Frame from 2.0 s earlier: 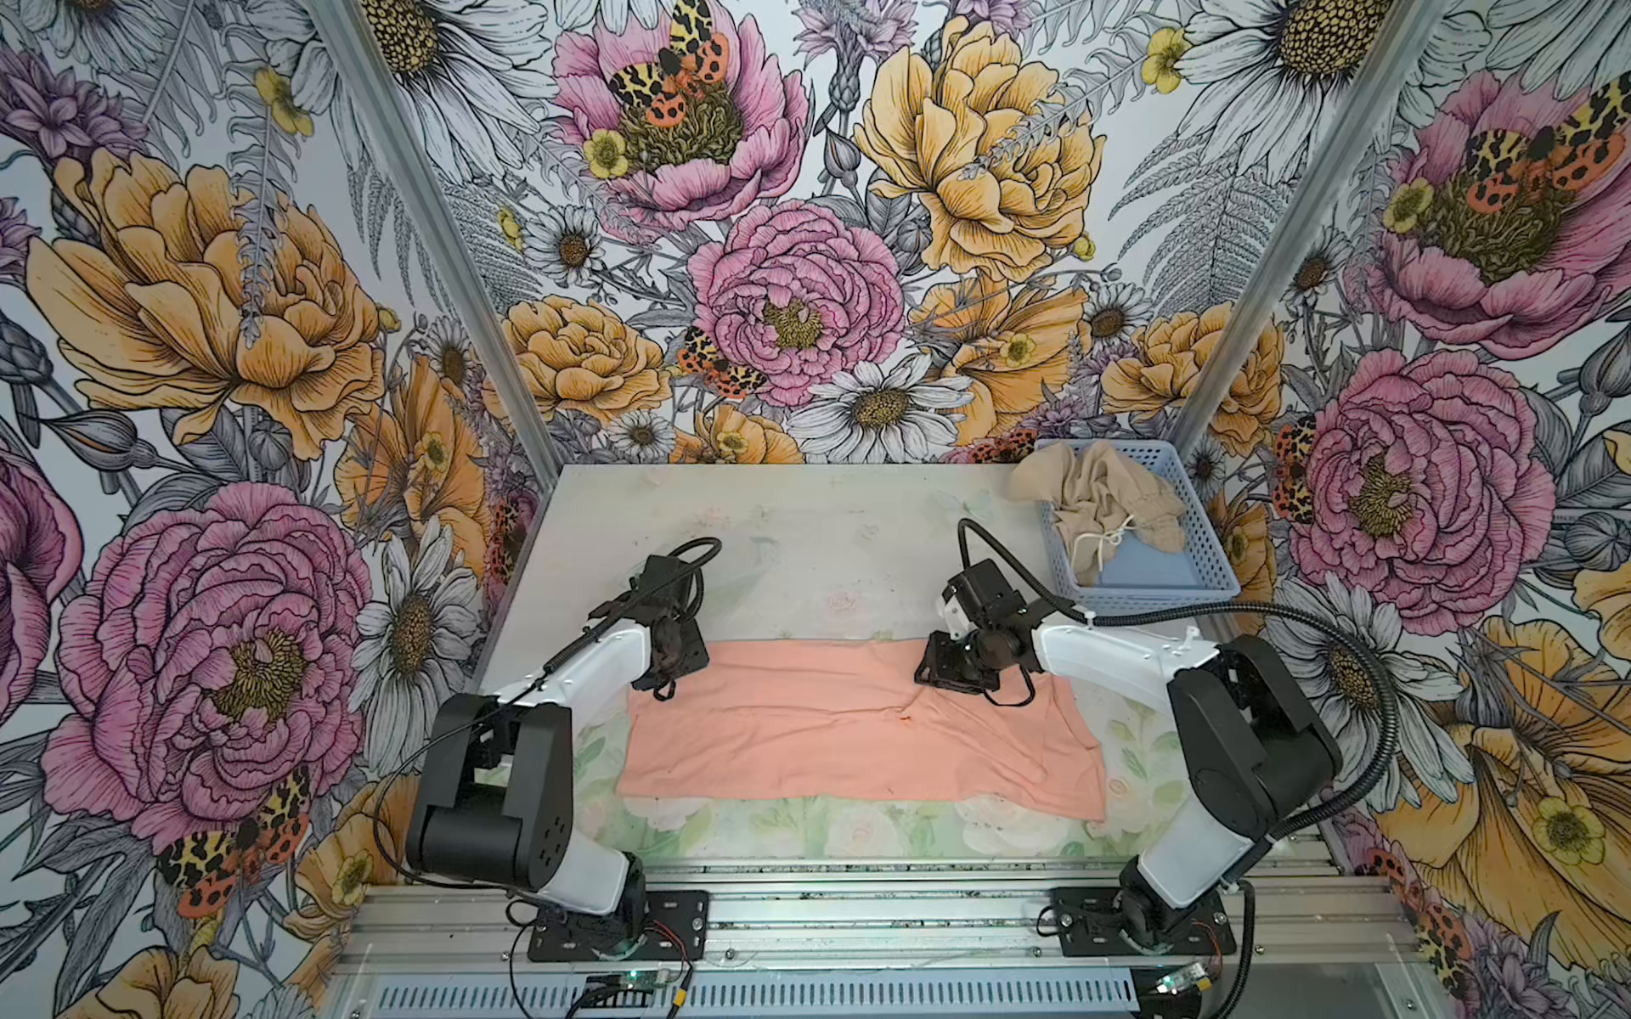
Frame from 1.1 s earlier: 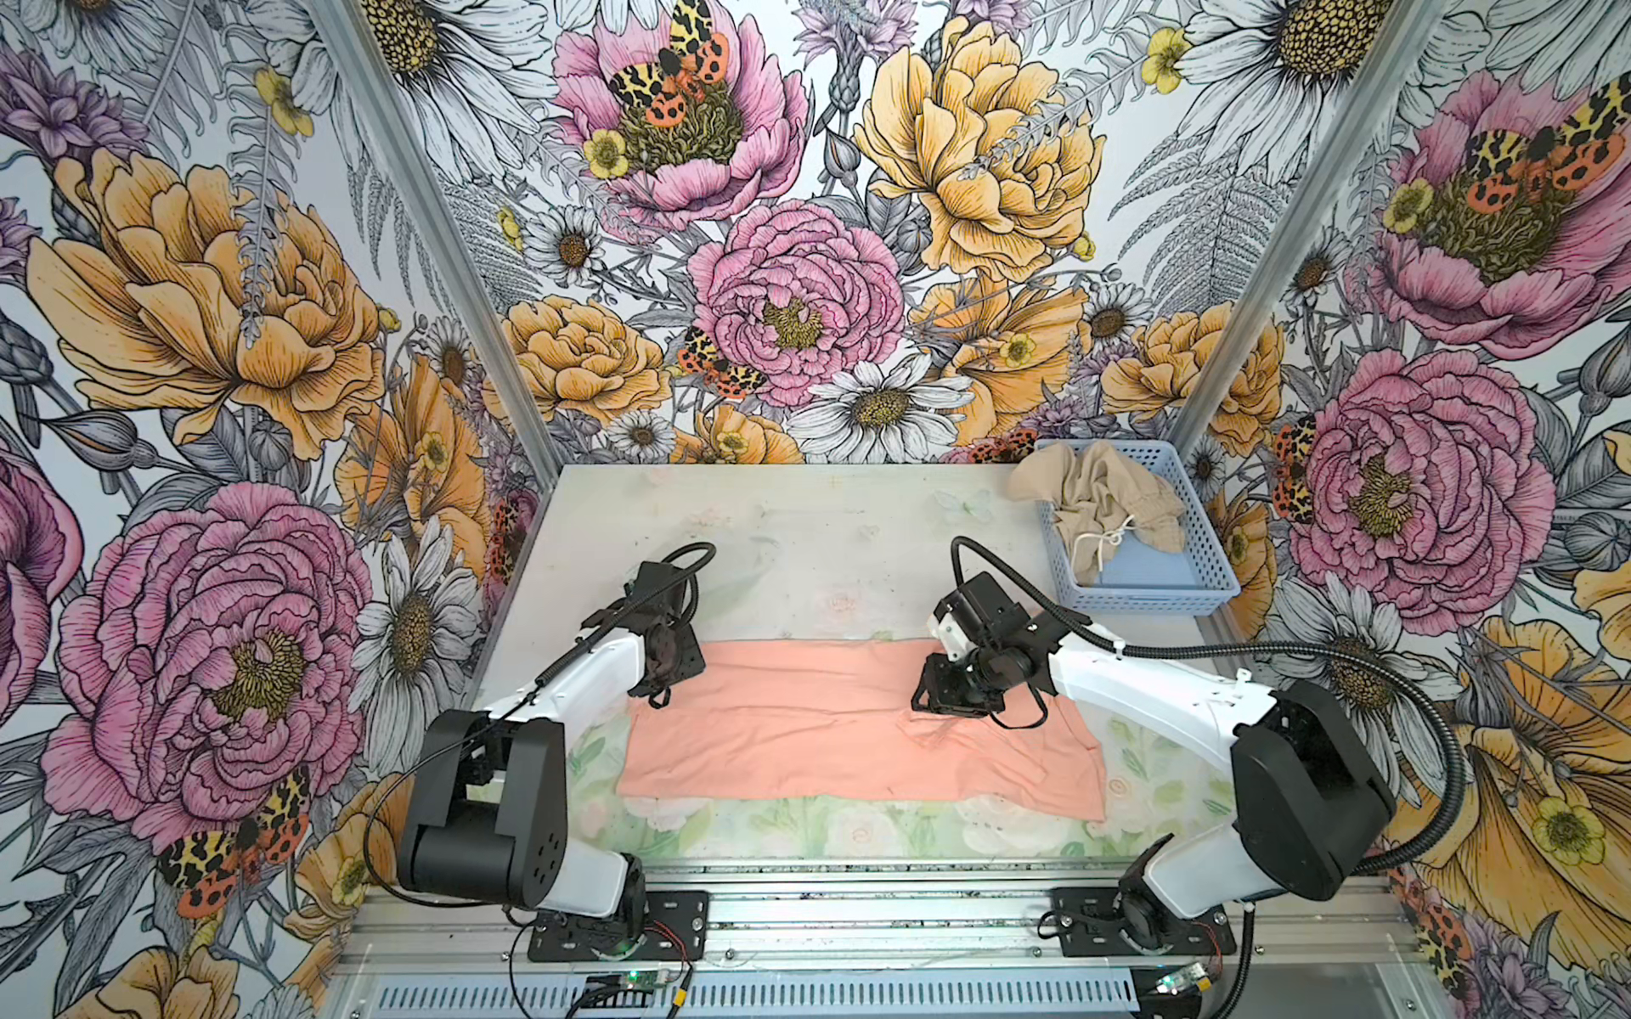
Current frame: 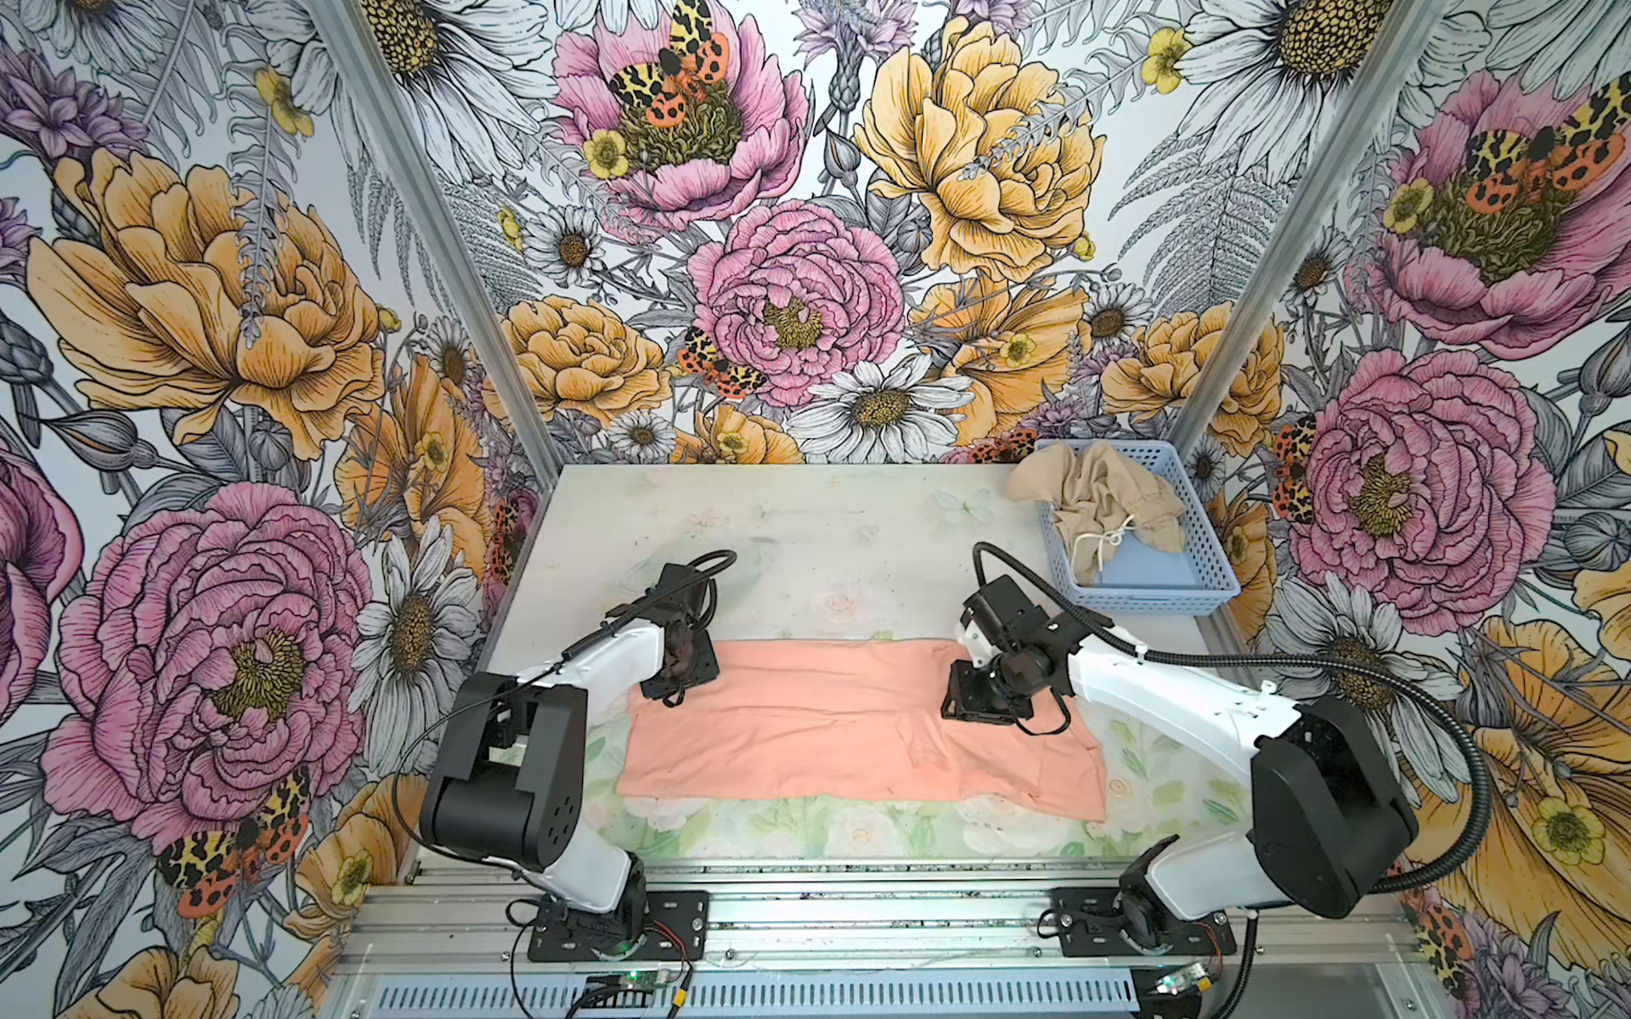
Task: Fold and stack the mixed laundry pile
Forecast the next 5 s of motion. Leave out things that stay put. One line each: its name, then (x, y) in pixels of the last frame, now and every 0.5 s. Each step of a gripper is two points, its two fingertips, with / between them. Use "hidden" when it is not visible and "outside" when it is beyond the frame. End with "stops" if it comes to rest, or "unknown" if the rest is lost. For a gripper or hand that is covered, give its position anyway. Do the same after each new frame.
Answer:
salmon pink t-shirt: (861, 723) (849, 716) (839, 712) (830, 708) stops
robot's left gripper: (672, 681)/(700, 672) (666, 671)/(687, 663) (650, 668)/(671, 659) stops
robot's right gripper: (946, 713)/(966, 715) (1019, 637)/(1042, 643) (1006, 620)/(1026, 626) (1015, 618)/(1016, 618) (1029, 620)/(1029, 621) (1025, 621)/(1042, 626) (1004, 705)/(1022, 712) (999, 731)/(1016, 737) (1003, 725)/(1003, 725) (1013, 732)/(1014, 732) (1029, 678)/(1044, 685)

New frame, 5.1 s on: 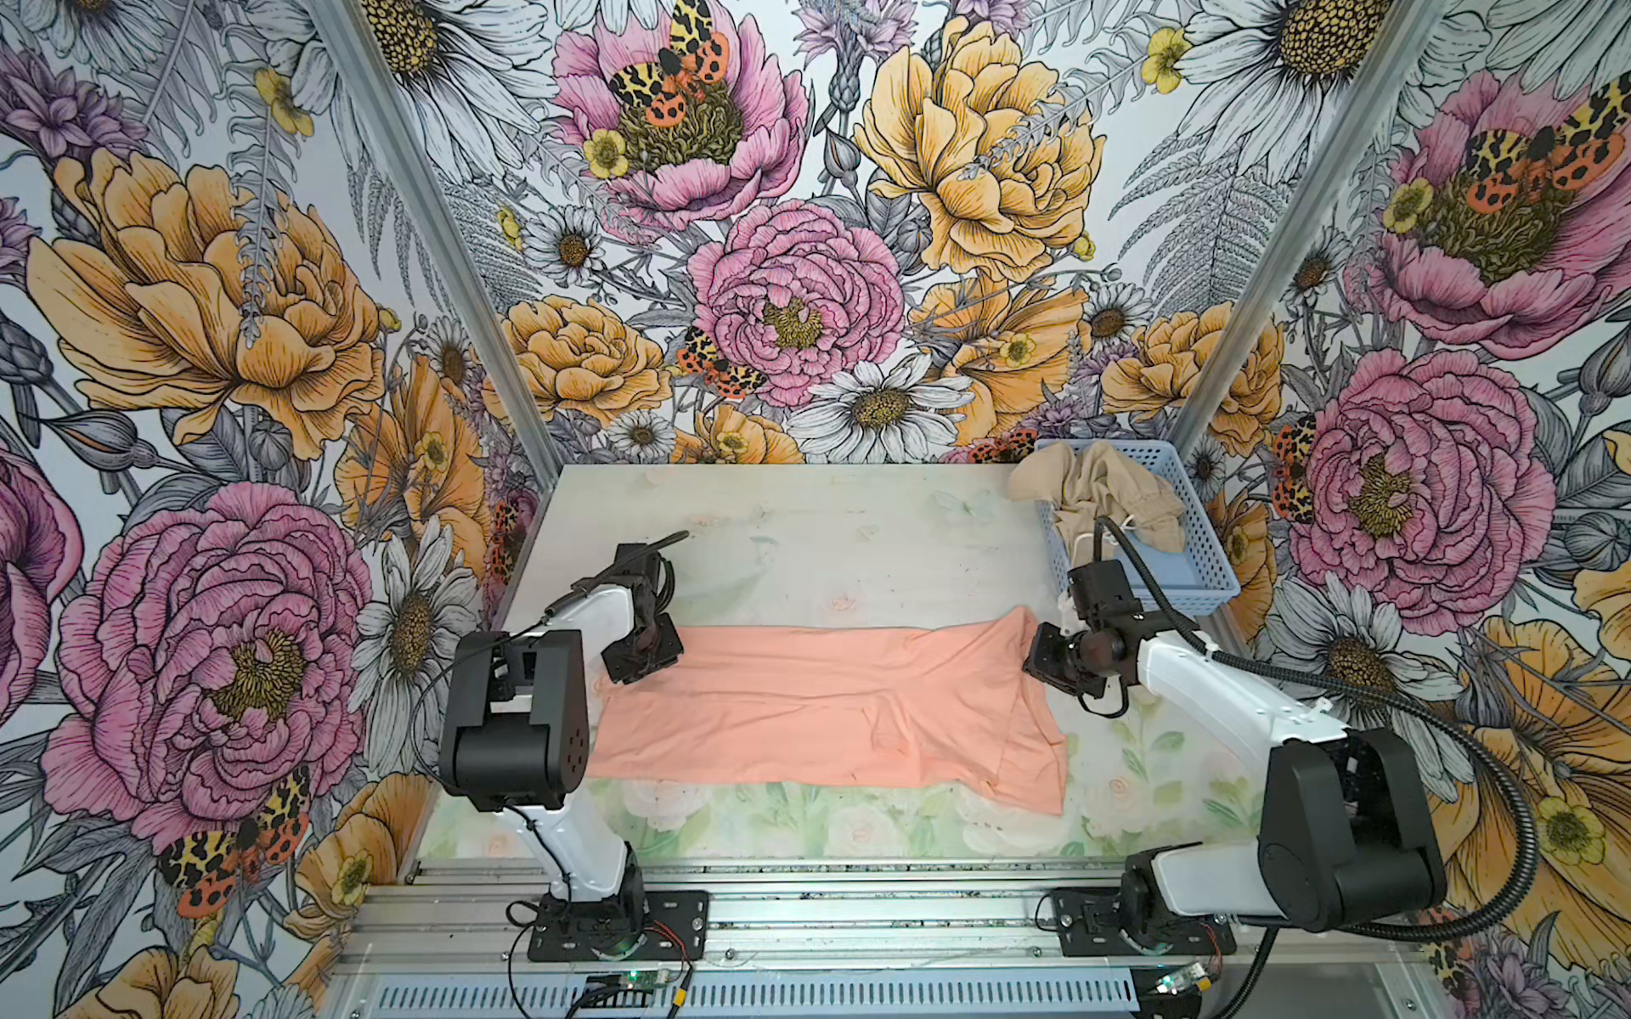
salmon pink t-shirt: (826, 706) (826, 706) (826, 706) (826, 706) (826, 707) (827, 707) (828, 708) (828, 708) (828, 708) (816, 695) (785, 654)
robot's left gripper: (643, 673)/(663, 664) (645, 675)/(665, 666) (645, 675)/(665, 666) (645, 675)/(665, 666) (645, 675)/(665, 666) (645, 675)/(665, 666) (644, 675)/(662, 667) (643, 675)/(662, 667) (672, 640)/(701, 631) (652, 675)/(676, 663) (631, 693)/(667, 673)
robot's right gripper: (1024, 668)/(1039, 675) (1010, 667)/(1024, 673) (1005, 682)/(1017, 689) (1005, 688)/(1018, 695) (1006, 692)/(1018, 698) (1012, 690)/(1013, 690) (1023, 698)/(1023, 699) (1026, 703)/(1030, 706) (1006, 653)/(1023, 661) (960, 636)/(977, 640) (887, 551)/(903, 553)

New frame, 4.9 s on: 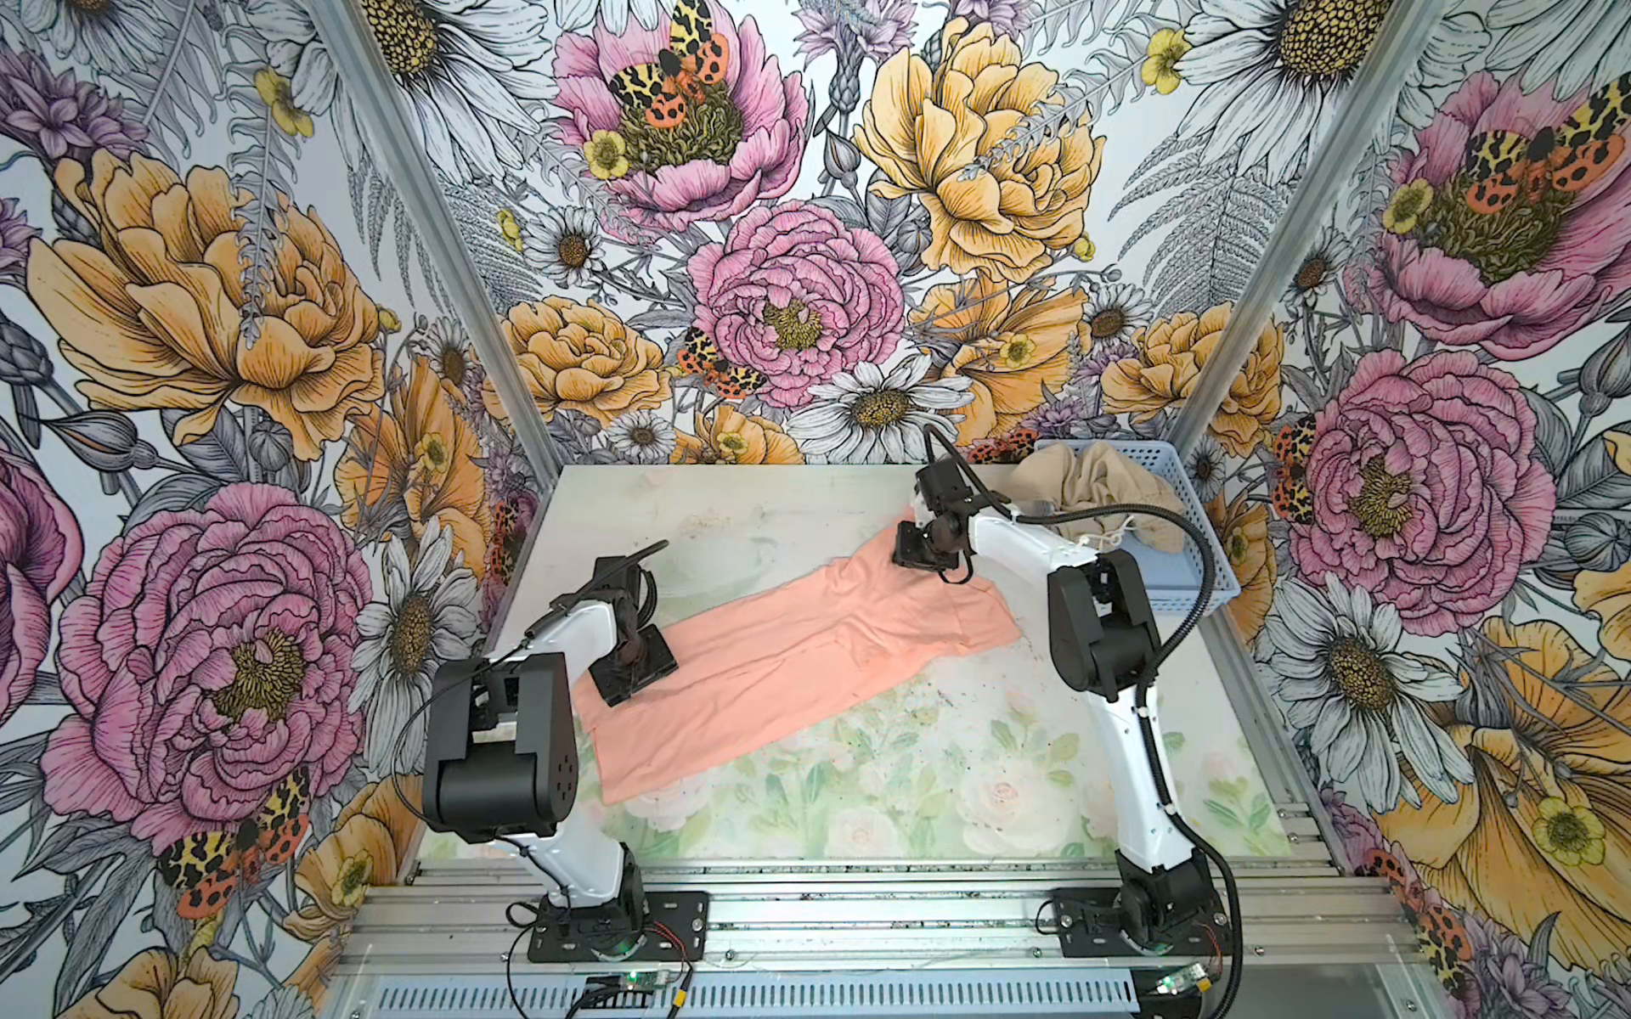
salmon pink t-shirt: (785, 655) (787, 652) (829, 664) (856, 672) (843, 668) (830, 664) (823, 662) (823, 662) (823, 666) stops
robot's left gripper: (631, 692)/(666, 672) (656, 699)/(691, 683) (761, 733)/(795, 722) (808, 762)/(850, 746) (737, 762)/(778, 738) (717, 770)/(760, 748) (716, 792)/(753, 776) (727, 794)/(753, 783) (734, 803)/(749, 796) (720, 853)/(758, 838) (725, 844)/(748, 835)
robot's right gripper: (893, 558)/(910, 560) (908, 529)/(931, 531) (935, 608)/(963, 611) (883, 571)/(910, 574) (808, 542)/(836, 541) (853, 551)/(888, 551) (886, 767)/(921, 766) (880, 804)/(911, 807) (891, 826)/(892, 826) (923, 832)/(924, 832) (926, 836)/(927, 836)

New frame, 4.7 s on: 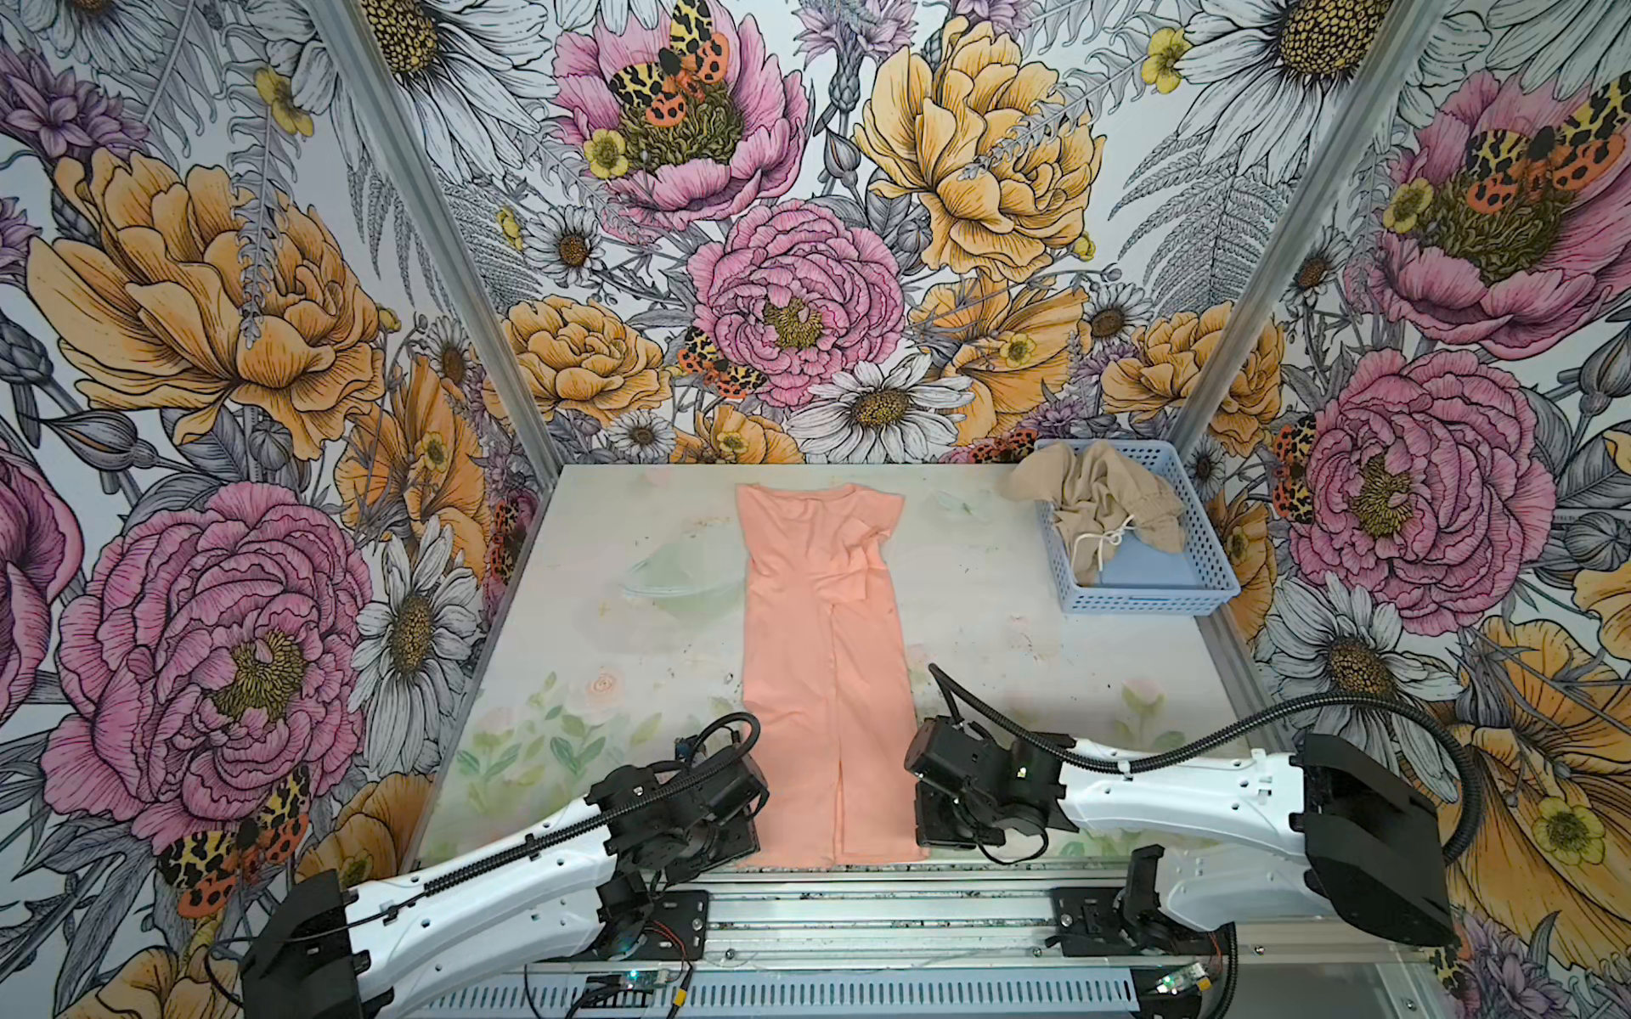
salmon pink t-shirt: (826, 678) (826, 678) (828, 673) (827, 629) (823, 601) stops
robot's left gripper: (714, 852)/(753, 836) (735, 841)/(745, 837) (762, 803)/(762, 803) (743, 713)/(743, 713) (745, 638)/(746, 638) (749, 614)/(749, 614) (744, 612)/(755, 608) (721, 606)/(751, 594) (771, 647)/(798, 640) (769, 565)/(794, 556) (751, 631)/(778, 623)
robot's right gripper: (924, 835)/(925, 835) (926, 834)/(927, 834) (917, 805)/(918, 805) (917, 692)/(918, 692) (906, 615)/(906, 615) (899, 602)/(900, 603) (894, 597)/(901, 599) (894, 599)/(916, 605) (863, 638)/(885, 642) (855, 561)/(876, 568) (883, 642)/(906, 647)

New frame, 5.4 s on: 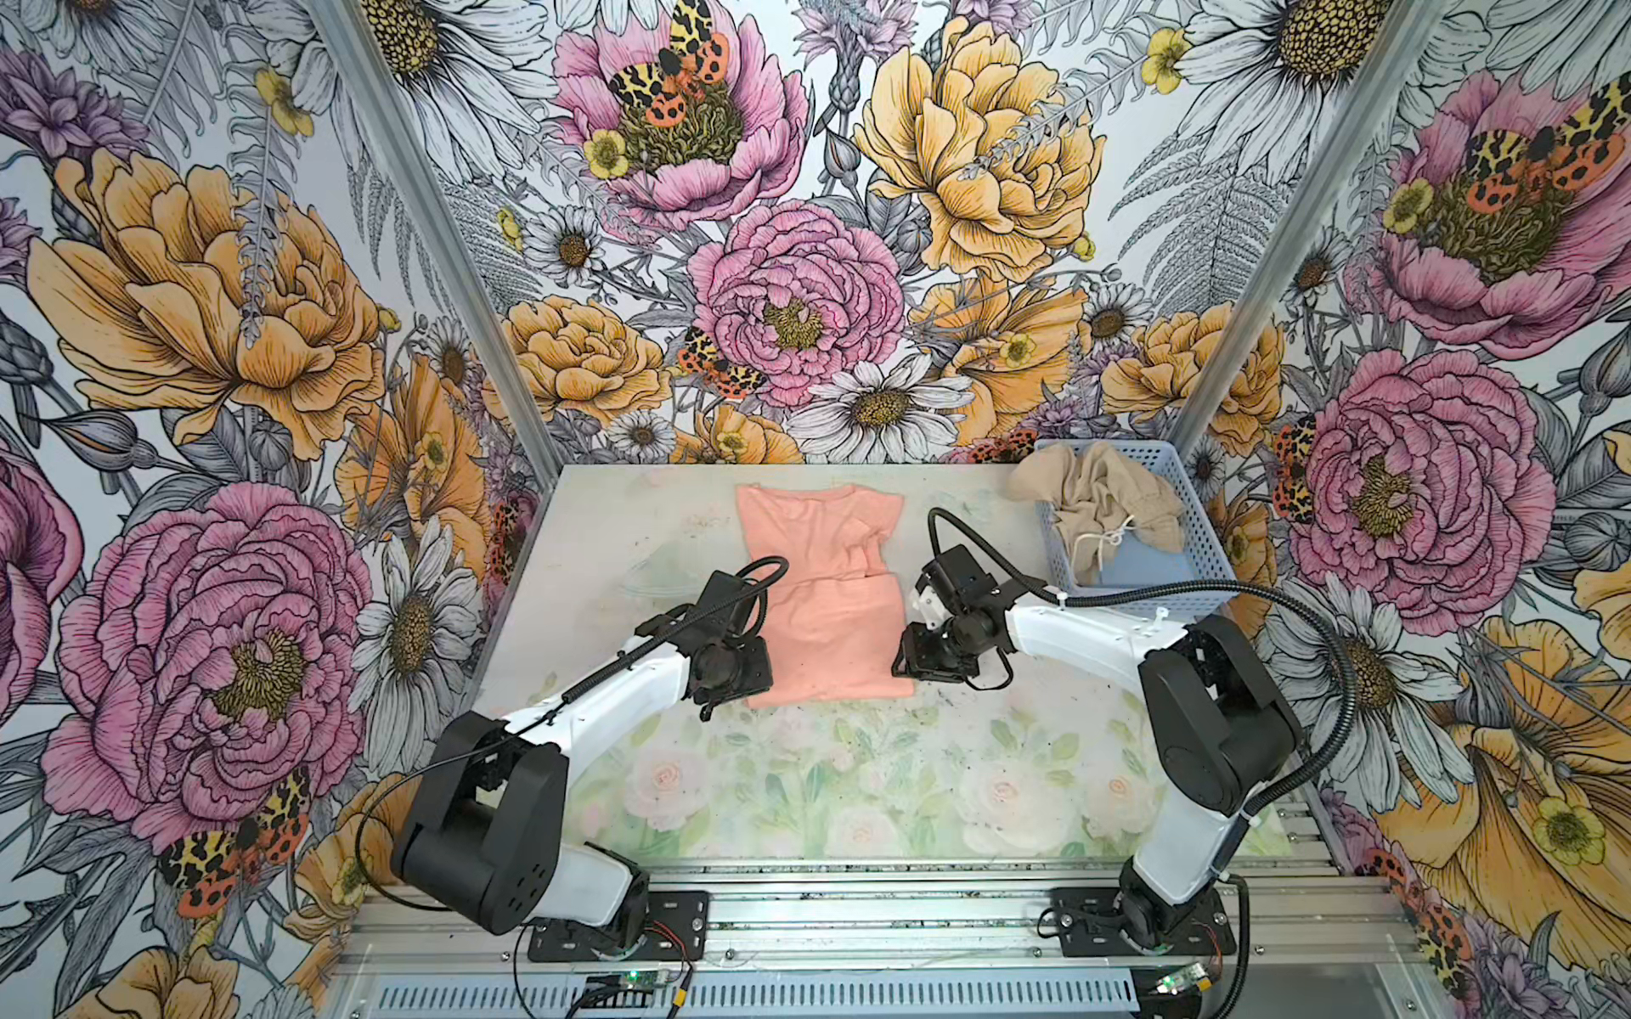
salmon pink t-shirt: (823, 596) (823, 596) (823, 596) (823, 596) (823, 600) (825, 620) (831, 646) (835, 656) (839, 657) stops
robot's left gripper: (743, 683)/(765, 678) (740, 699)/(758, 696) (724, 704)/(752, 698) (725, 709)/(748, 702) (744, 695)/(747, 694) (742, 708)/(742, 708) (738, 734)/(739, 734) (739, 701)/(739, 701) (741, 626)/(742, 626) (755, 600)/(755, 600) (737, 601)/(764, 592)
robot's right gripper: (894, 672)/(918, 675) (901, 681)/(911, 681) (904, 686)/(921, 685) (896, 686)/(916, 687) (899, 689)/(903, 689) (913, 701)/(913, 701) (931, 719)/(932, 719) (946, 681)/(947, 681) (930, 618)/(931, 618) (928, 598)/(929, 598) (922, 581)/(937, 586)

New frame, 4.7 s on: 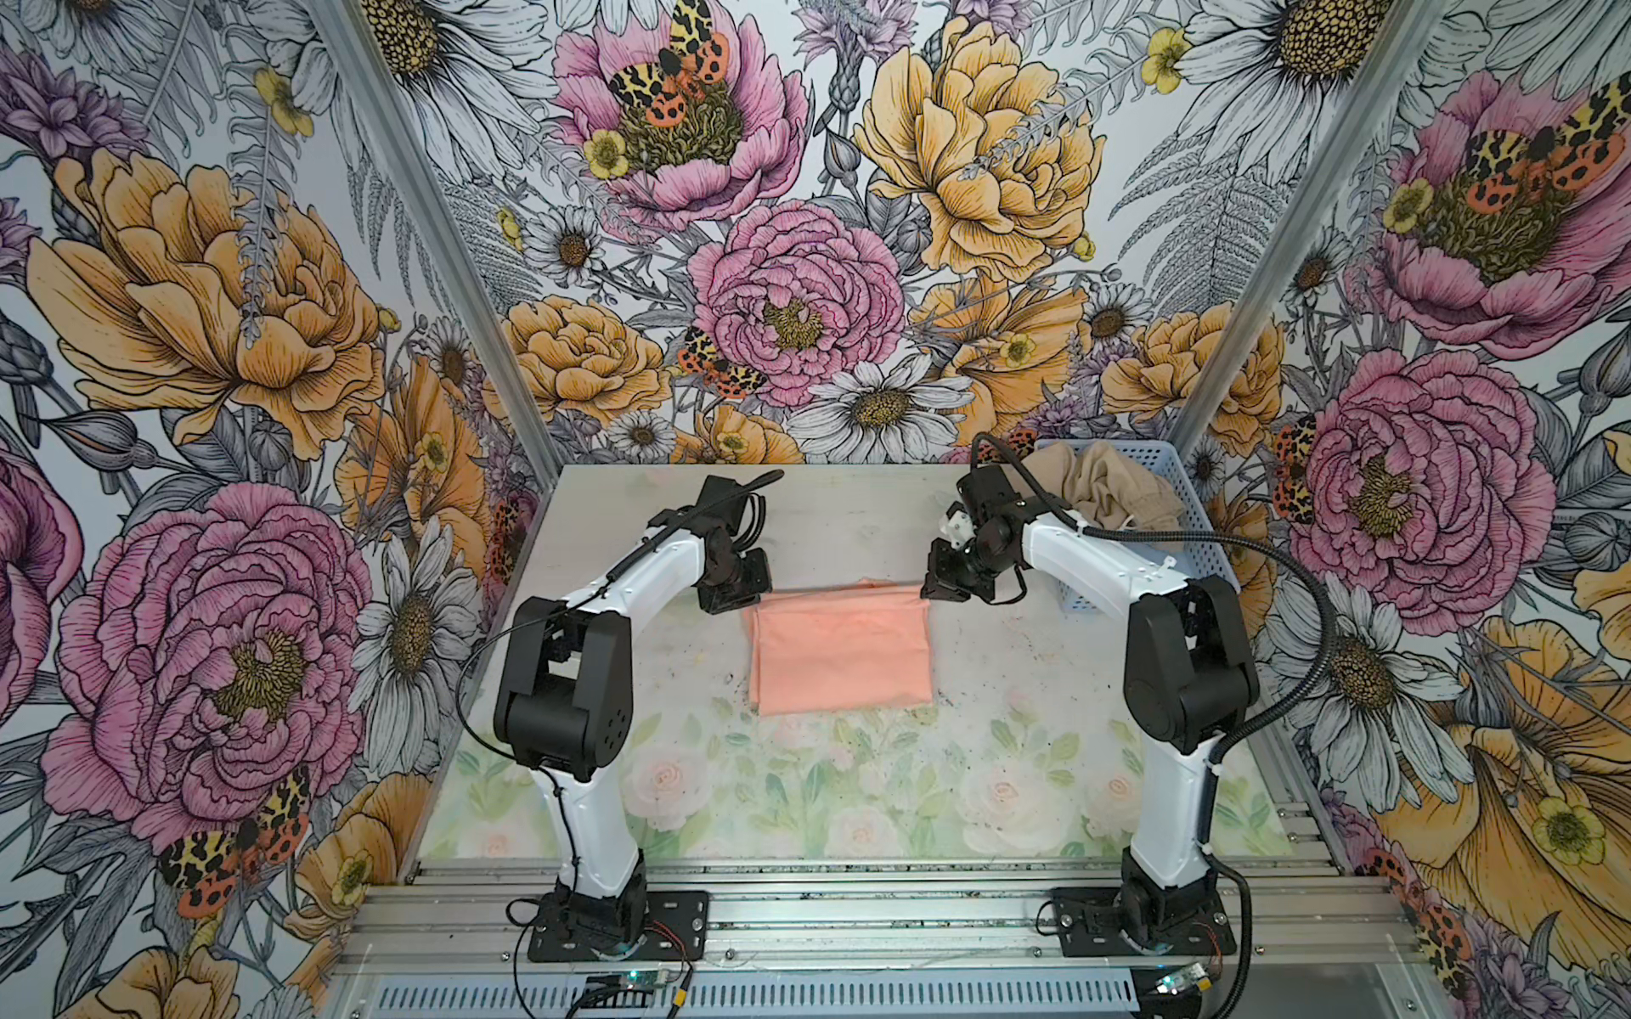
robot's left gripper: (756, 598)/(757, 598) (721, 590)/(755, 580) (768, 605)/(799, 599) (765, 608)/(796, 603) (747, 581)/(778, 575) (757, 584)/(780, 581) (765, 583)/(779, 581) (772, 582)/(772, 582) (769, 575)/(770, 575) (753, 577)/(753, 577) (750, 591)/(761, 589)
robot's right gripper: (926, 593)/(927, 593) (929, 570)/(950, 577) (895, 587)/(916, 590) (887, 589)/(909, 592) (905, 562)/(929, 565) (904, 575)/(927, 578) (903, 582)/(917, 583) (907, 583)/(908, 584) (905, 574)/(906, 574) (901, 566)/(903, 566) (892, 576)/(901, 577)

